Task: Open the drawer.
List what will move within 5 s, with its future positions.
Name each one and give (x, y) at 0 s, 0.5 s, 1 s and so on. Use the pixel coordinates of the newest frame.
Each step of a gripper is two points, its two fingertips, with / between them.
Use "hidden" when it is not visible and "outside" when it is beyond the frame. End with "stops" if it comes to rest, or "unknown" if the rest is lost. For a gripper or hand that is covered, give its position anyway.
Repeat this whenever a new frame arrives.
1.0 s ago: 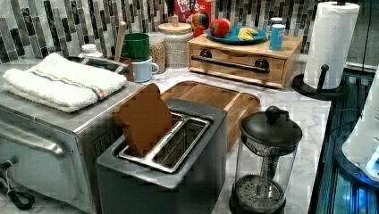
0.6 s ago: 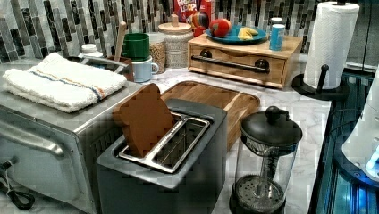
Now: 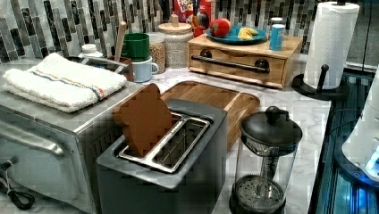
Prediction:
black robot gripper: (183, 21)/(195, 15) (190, 30)/(206, 25) (208, 43)/(224, 36) (202, 47)/(217, 39) (204, 52)/(217, 44) (214, 59)/(225, 51) (216, 64)/(227, 56) (216, 72)/(227, 62) (219, 77)/(230, 67) (216, 77)/(226, 69) (207, 83)/(217, 75)

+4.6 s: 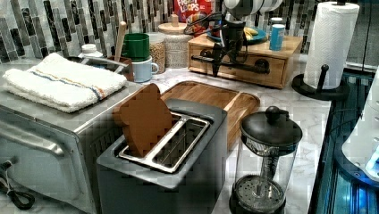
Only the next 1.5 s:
wooden drawer with black handle: (243, 58) (236, 63) (230, 69) (224, 75)
black robot gripper: (215, 77)/(224, 69) (205, 85)/(216, 77) (196, 93)/(207, 85) (186, 101)/(198, 93)

